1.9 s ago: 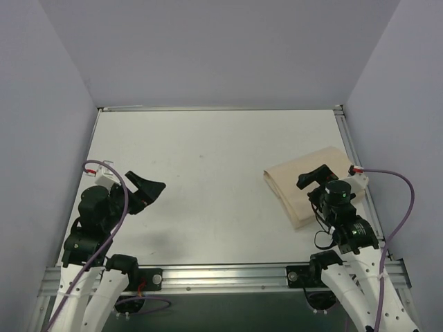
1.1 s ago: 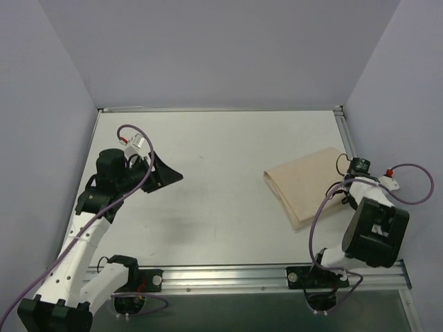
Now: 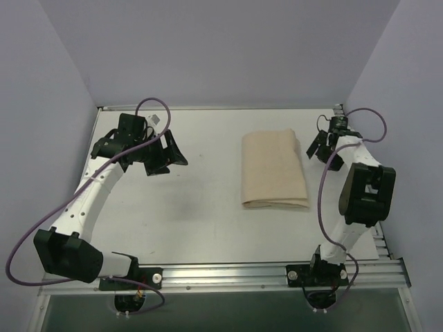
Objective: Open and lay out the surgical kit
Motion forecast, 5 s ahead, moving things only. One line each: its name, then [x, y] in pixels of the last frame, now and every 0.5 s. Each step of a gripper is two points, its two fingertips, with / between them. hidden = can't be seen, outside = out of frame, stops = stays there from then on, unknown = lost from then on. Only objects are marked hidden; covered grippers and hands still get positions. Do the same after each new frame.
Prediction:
beige cloth surgical kit wrap: [274, 170] [274, 170] [274, 170] [272, 169] [252, 171] [241, 172] [240, 172] [235, 172] [209, 167] [199, 166] [198, 166]
robot's left gripper: [170, 171]/[187, 163] [170, 174]/[187, 168] [170, 173]/[187, 167] [169, 173]/[186, 167] [153, 175]/[174, 166] [166, 178]/[185, 168] [171, 179]/[186, 173] [171, 184]/[179, 181] [151, 173]/[151, 173] [132, 179]/[147, 172] [134, 180]/[145, 174]
robot's right gripper: [310, 159]/[327, 169] [290, 168]/[304, 176] [288, 170]/[303, 176] [284, 160]/[286, 161] [199, 172]/[221, 170] [302, 150]/[316, 156] [310, 170]/[312, 171] [292, 173]/[293, 174] [268, 169]/[269, 170] [255, 138]/[272, 139] [196, 151]/[213, 148]

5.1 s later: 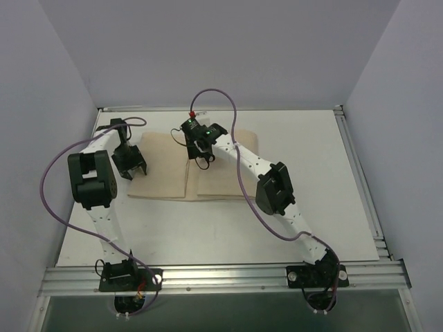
beige cloth surgical kit wrap: [198, 166] [198, 166] [198, 166] [198, 166] [198, 166] [198, 166] [204, 166] [218, 166] [234, 167] stops
robot's left gripper: [134, 180]/[145, 174] [135, 180]/[146, 174] [135, 180]/[146, 174] [135, 180]/[145, 174] [135, 180]/[144, 174] [136, 180]/[144, 175] [139, 178]/[142, 176] [139, 178]/[142, 176] [131, 178]/[143, 170] [165, 174]/[179, 171] [176, 176]/[192, 174]
robot's right gripper: [197, 154]/[214, 152] [203, 157]/[216, 154] [201, 156]/[214, 154] [207, 155]/[210, 154] [206, 154]/[211, 153] [208, 153]/[210, 153] [228, 135]/[230, 135] [312, 150]/[329, 154] [279, 145]/[303, 149] [283, 150]/[303, 155] [278, 156]/[298, 160]

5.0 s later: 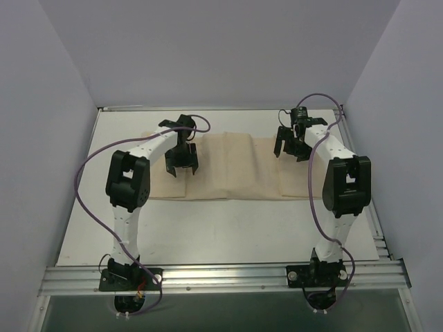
beige cloth surgical kit wrap: [234, 167] [234, 167] [234, 167] [225, 167] [210, 167] [208, 167] [205, 164] [204, 163] [204, 163] [204, 163] [219, 161]
robot's left gripper: [176, 176]/[192, 174] [179, 177]/[188, 176] [176, 173]/[176, 173] [104, 164]/[104, 164] [92, 156]/[108, 154] [132, 175]/[132, 175] stops
robot's right gripper: [278, 156]/[298, 160] [277, 156]/[296, 160] [276, 156]/[295, 160] [266, 156]/[286, 160] [263, 156]/[283, 160] [287, 164]/[292, 166] [284, 160]/[289, 161] [273, 157]/[288, 157] [274, 157]/[289, 156] [287, 156]/[292, 155] [346, 144]/[356, 145]

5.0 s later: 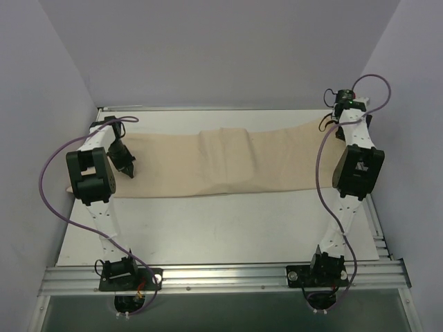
robot's left gripper: [133, 177]/[133, 177] [132, 177]/[135, 176] [140, 174]/[147, 170] [147, 172]/[152, 169] [146, 170]/[151, 167] [145, 170]/[151, 166] [144, 160]/[150, 156] [145, 156]/[151, 153] stops
robot's right gripper: [349, 142]/[362, 144] [326, 132]/[348, 137] [256, 114]/[271, 122] [225, 119]/[236, 120] [217, 122]/[225, 122] [271, 116]/[288, 121] [306, 108]/[324, 115] [335, 113]/[350, 122] [332, 120]/[344, 128] [335, 122]/[342, 126] [338, 122]/[340, 124]

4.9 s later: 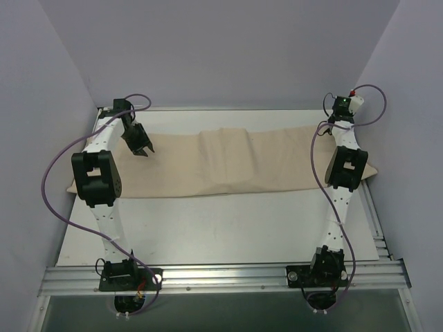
robot's left gripper: [148, 155]/[154, 151] [149, 155]/[155, 151] [150, 158]/[156, 154] [151, 158]/[156, 154] [133, 144]/[144, 136] [112, 138]/[123, 132] [101, 136]/[110, 131] [105, 142]/[114, 138] [113, 137]/[120, 131] [114, 134]/[119, 129] [115, 135]/[116, 133]
robot's right gripper: [337, 122]/[340, 124] [339, 123]/[340, 124] [343, 120]/[345, 121] [336, 149]/[337, 150] [333, 153]/[334, 154] [302, 137]/[304, 138] [300, 145]/[301, 146] [303, 148]/[304, 149] [301, 150]/[303, 151] [309, 146]/[310, 147] [309, 146]/[311, 147]

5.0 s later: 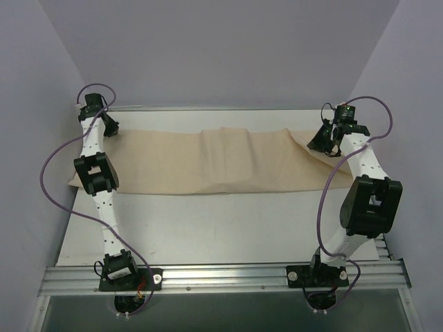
robot's left gripper: [115, 135]/[117, 133] [118, 135]/[118, 135] [132, 127]/[142, 124] [124, 127]/[131, 125] [129, 133]/[133, 132] [128, 132]/[134, 130] [129, 132]/[132, 131] [129, 132]/[129, 132] [124, 128]/[128, 127] [136, 132]/[143, 127] [195, 143]/[212, 136]
robot's right gripper: [309, 146]/[310, 147] [308, 145]/[309, 146] [304, 144]/[305, 145] [304, 144]/[306, 145] [304, 143]/[306, 144] [304, 144]/[305, 145] [305, 144]/[306, 145] [304, 144]/[306, 145] [306, 148]/[307, 149] [315, 193]/[317, 194] [317, 218]/[319, 219]

